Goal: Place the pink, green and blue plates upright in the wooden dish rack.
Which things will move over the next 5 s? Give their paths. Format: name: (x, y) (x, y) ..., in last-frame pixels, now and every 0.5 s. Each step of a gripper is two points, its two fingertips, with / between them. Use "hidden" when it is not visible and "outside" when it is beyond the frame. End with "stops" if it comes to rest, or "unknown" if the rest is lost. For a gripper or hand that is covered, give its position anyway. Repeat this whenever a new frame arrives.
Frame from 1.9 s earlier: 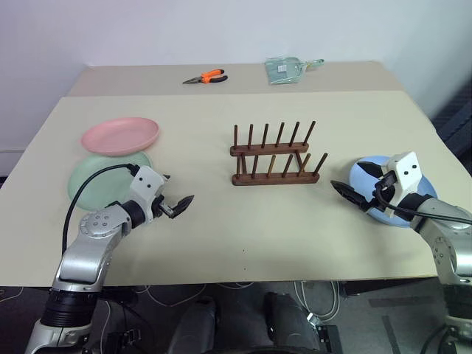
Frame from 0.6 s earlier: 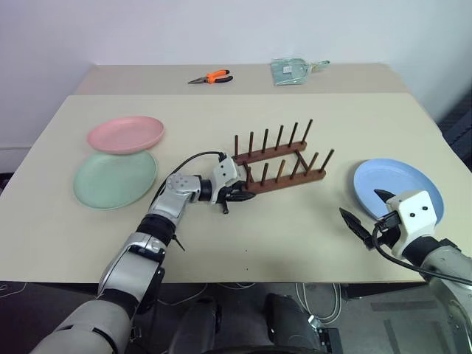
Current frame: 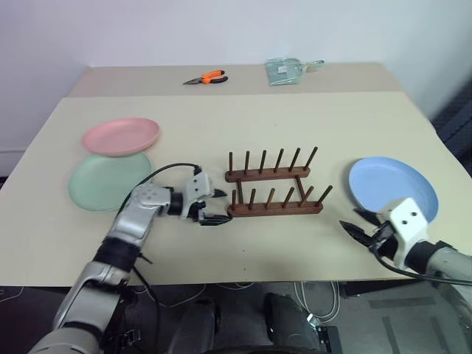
wooden dish rack: (275, 187) (279, 179) (276, 164) stops
pink plate: (122, 136) (122, 136) (122, 136) (122, 136) (128, 128) (225, 106) (274, 117) (270, 119) (308, 86) (324, 86) (322, 107)
left gripper: (232, 218)/(227, 195) (246, 211)/(243, 205) (206, 175)/(188, 168) (119, 140)/(109, 144) (114, 142)/(109, 146) (183, 105)/(181, 102) (229, 105)/(226, 103) (226, 106)/(224, 103) (194, 55)/(179, 63) (222, 132)/(206, 124) (250, 203)/(238, 183)
right gripper: (339, 221)/(354, 209) (310, 209)/(317, 206) (292, 205)/(311, 190) (278, 207)/(303, 186) (278, 201)/(301, 178) (283, 156)/(309, 120) (265, 162)/(274, 122) (267, 173)/(272, 135) (296, 135)/(302, 122) (314, 116)/(324, 112) (317, 119)/(330, 116)

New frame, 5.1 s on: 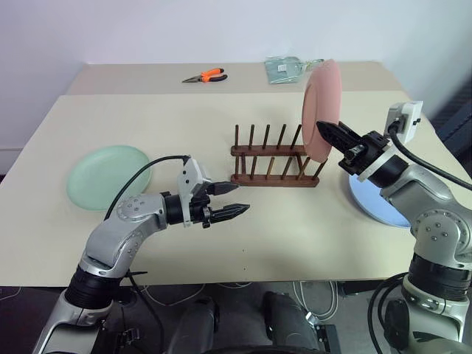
pink plate: (322, 111) (321, 136) stops
green plate: (111, 178) (111, 178) (115, 174) (151, 147) (207, 111) (258, 79) (284, 88) (284, 117) (285, 136) stops
blue plate: (394, 192) (394, 192) (394, 192) (394, 192) (394, 192) (394, 192) (394, 192) (394, 192) (394, 192) (396, 190) (417, 143)
left gripper: (250, 206)/(239, 185) (178, 139)/(147, 136) (92, 176)/(84, 184) (114, 153)/(106, 155) (142, 88)/(129, 97) (151, 68)/(137, 76) (236, 184)/(224, 168) (247, 193)/(235, 177) (254, 199)/(243, 182) (270, 209)/(260, 190) (265, 207)/(255, 189)
right gripper: (316, 122)/(330, 119) (347, 84)/(383, 63) (235, 182)/(250, 137) (234, 182)/(243, 146) (238, 156)/(239, 139) (251, 123)/(252, 117) (277, 94)/(291, 93) (273, 110)/(289, 110) (310, 106)/(342, 86) (365, 199)/(396, 186) (391, 157)/(403, 149)

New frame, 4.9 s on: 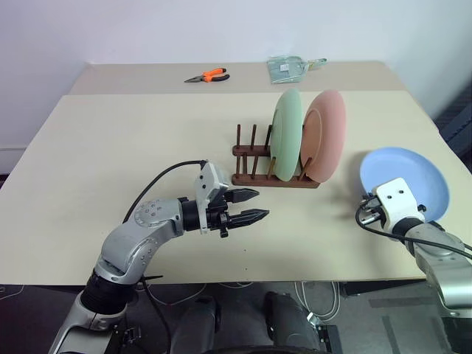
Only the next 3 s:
blue plate: (404, 185) (415, 24) (251, 55) (247, 77) (244, 102) (247, 126) (249, 134)
left gripper: (269, 212)/(260, 192) (241, 188)/(230, 173) (203, 170)/(190, 159) (207, 172)/(193, 161) (208, 174)/(195, 163) (213, 177)/(199, 166) (212, 178)/(199, 167)
right gripper: (375, 199)/(385, 190) (402, 26)/(417, 24) (249, 18)/(261, 21) (244, 41)/(255, 42) (240, 67)/(251, 68) (268, 55)/(286, 47) (333, 61)/(364, 42)

